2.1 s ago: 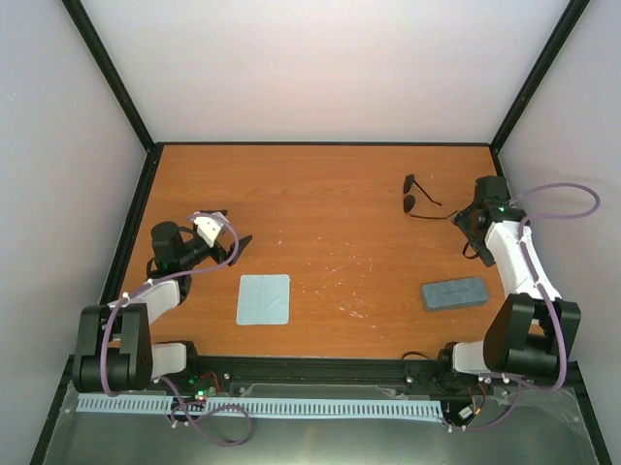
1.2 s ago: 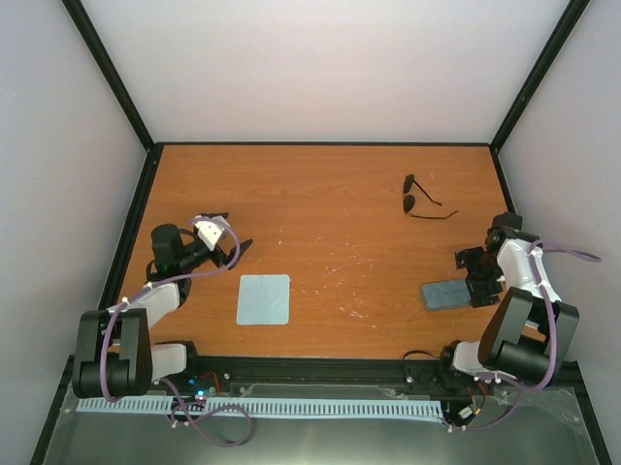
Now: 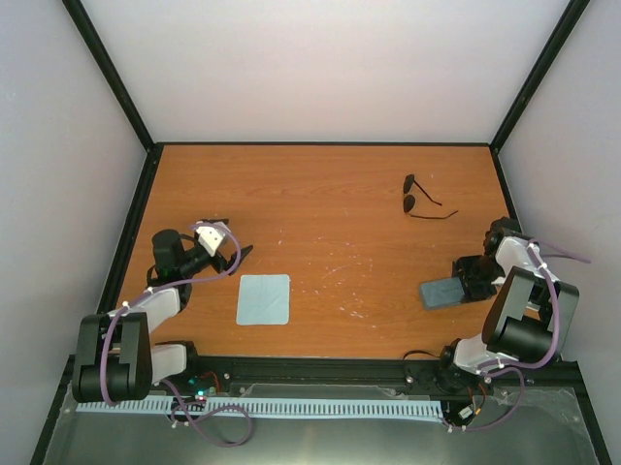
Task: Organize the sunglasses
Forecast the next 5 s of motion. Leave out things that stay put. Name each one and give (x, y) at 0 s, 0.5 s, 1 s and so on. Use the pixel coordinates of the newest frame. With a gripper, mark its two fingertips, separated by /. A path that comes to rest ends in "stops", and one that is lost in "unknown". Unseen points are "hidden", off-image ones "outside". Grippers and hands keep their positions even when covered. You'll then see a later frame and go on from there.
grey glasses case with green lining: (452, 292) (428, 252) (342, 234) (336, 230) (336, 230) (336, 230) (338, 232) (338, 236) (335, 237) stops
robot's left gripper: (229, 221)/(252, 247) (232, 218)/(254, 245) (225, 211)/(250, 237) (223, 211)/(248, 237) (247, 218)/(257, 235) (307, 219)/(309, 225) (323, 246)/(323, 246) (320, 246)/(320, 246) (311, 219)/(313, 226) (289, 181)/(305, 202) (246, 164)/(270, 176)
robot's right gripper: (455, 279)/(463, 300) (434, 239)/(444, 260) (342, 223)/(354, 241) (332, 216)/(353, 241) (378, 187)/(379, 187) (382, 200)/(382, 200) (374, 206)/(374, 206) (361, 218)/(362, 218) (361, 245)/(361, 245) (342, 225)/(374, 216) (324, 249)/(351, 233)

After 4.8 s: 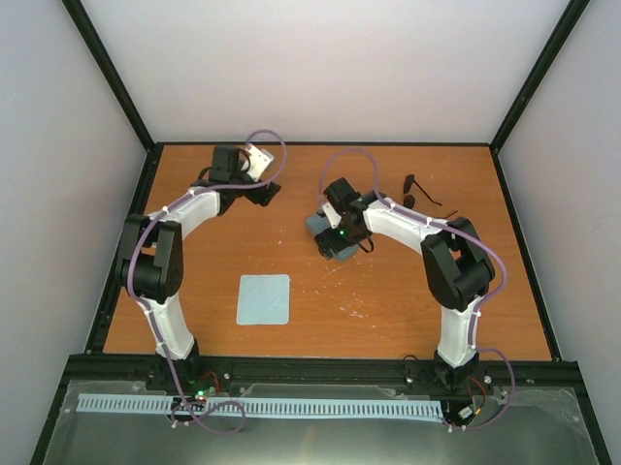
grey glasses case with green lining: (331, 236) (331, 236) (331, 236) (329, 228) (320, 200) (318, 189) (319, 186) (322, 187) (324, 187) (331, 189) (325, 227)
robot's left gripper: (257, 172)/(279, 188) (242, 164)/(268, 174) (245, 164)/(269, 174) (265, 164)/(273, 169) (302, 179)/(302, 179) (315, 183)/(315, 183) (310, 179)/(310, 179) (310, 180)/(310, 180) (306, 187)/(306, 187) (283, 176)/(295, 193) (287, 180)/(293, 203)
robot's right gripper: (322, 253)/(349, 238) (324, 251)/(351, 234) (327, 246)/(344, 235) (324, 237)/(342, 230) (315, 197)/(330, 199) (313, 194)/(326, 196) (314, 193)/(328, 195) (317, 193)/(331, 196) (321, 192)/(335, 193) (330, 191)/(343, 192) (327, 226)/(337, 227)

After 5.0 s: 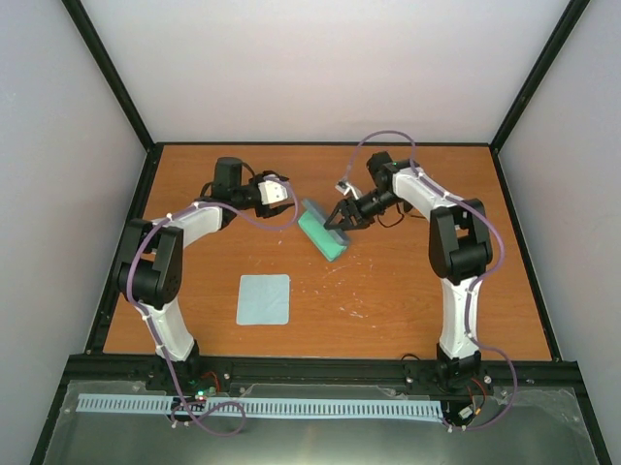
grey glasses case with green lining: (324, 230) (316, 242) (312, 241) (312, 241) (311, 220) (314, 212) (319, 208) stops
robot's left gripper: (288, 180)/(293, 204) (293, 198)/(293, 223) (301, 211)/(299, 228) (299, 217)/(299, 222) (293, 204)/(294, 209) (300, 194)/(301, 199) (297, 188)/(302, 206) (284, 163)/(294, 181) (263, 174)/(275, 188) (253, 233)/(264, 244) (222, 247)/(234, 254)
robot's right gripper: (327, 227)/(337, 229) (318, 239)/(328, 241) (313, 237)/(322, 238) (315, 232)/(326, 233) (371, 189)/(389, 188) (370, 191)/(386, 190) (370, 191)/(386, 191) (345, 194)/(360, 190) (316, 220)/(327, 215) (300, 236)/(315, 230) (282, 280)/(295, 274)

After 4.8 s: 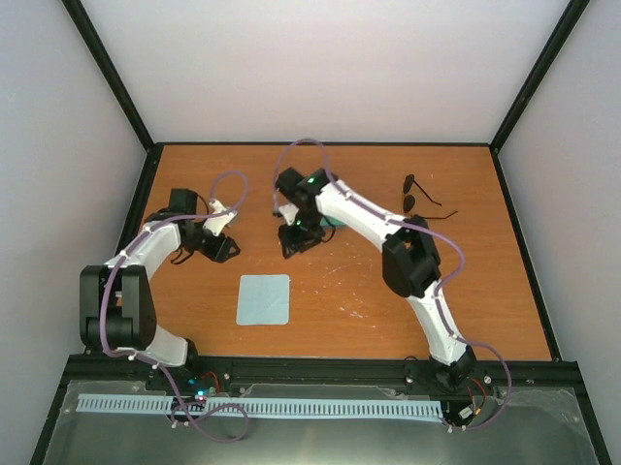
robot's left gripper: (227, 244)/(239, 252) (221, 243)/(234, 250) (219, 248)/(233, 255) (219, 254)/(233, 262) (220, 265)/(234, 277) (223, 274)/(236, 285) (233, 274)/(244, 286) (237, 269)/(246, 278) (243, 281)/(243, 281) stops
robot's right gripper: (286, 257)/(299, 252) (286, 284)/(299, 278) (282, 286)/(294, 280) (286, 283)/(290, 281) (288, 282)/(288, 281) (288, 276)/(288, 276) (283, 276)/(292, 273) (285, 275)/(293, 271) (289, 270)/(299, 266) (283, 275)/(296, 270) (280, 279)/(290, 273)

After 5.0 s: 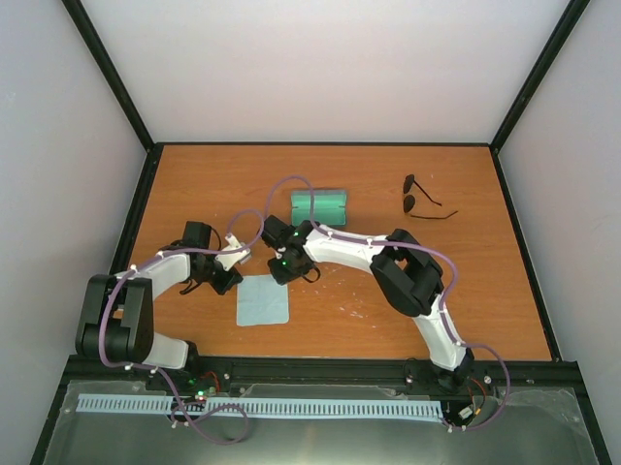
light blue cleaning cloth: (263, 299) (265, 296) (266, 293) (274, 284) (275, 282) (278, 280) (278, 280) (278, 280) (278, 278) stops
robot's left gripper: (241, 279)/(241, 279) (241, 277)/(241, 277) (242, 273)/(242, 273) (246, 255)/(247, 256) (250, 257)/(255, 263) (250, 259)/(257, 266) (256, 255)/(262, 261) (264, 263)/(265, 264) (263, 261)/(263, 261) (262, 255)/(262, 255) (261, 264)/(261, 264)
robot's right gripper: (279, 278)/(290, 273) (280, 278)/(286, 275) (283, 276)/(283, 275) (293, 260)/(293, 260) (294, 260)/(295, 260) (295, 258)/(295, 258) (295, 259)/(295, 258) (295, 258)/(296, 258) (297, 256)/(298, 256) (294, 259)/(294, 259) (292, 267)/(293, 267)

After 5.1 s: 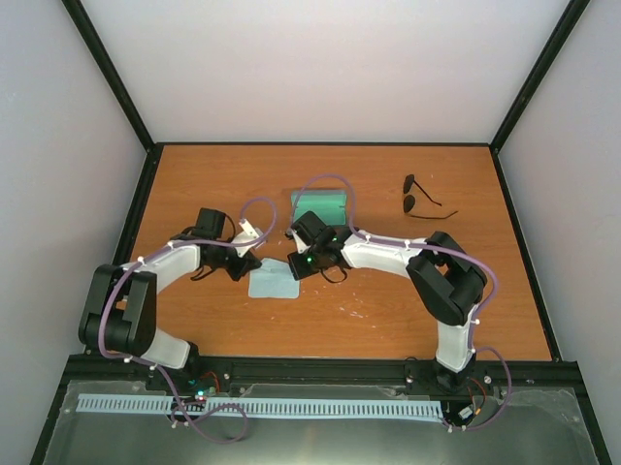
robot's left gripper: (260, 264)/(260, 265) (259, 273)/(260, 275) (256, 280)/(258, 284) (253, 284)/(255, 288) (251, 281)/(253, 284) (246, 277)/(249, 280) (246, 276)/(249, 279) (246, 276)/(251, 282) (249, 277)/(254, 282) (254, 281)/(254, 281) (257, 271)/(257, 271)
robot's right gripper: (292, 269)/(293, 269) (290, 278)/(291, 277) (291, 285)/(291, 285) (294, 295)/(299, 293) (295, 282)/(304, 277) (297, 282)/(307, 278) (294, 280)/(303, 277) (295, 278)/(304, 275) (295, 278)/(305, 275) (298, 276)/(308, 273) (301, 273)/(312, 271)

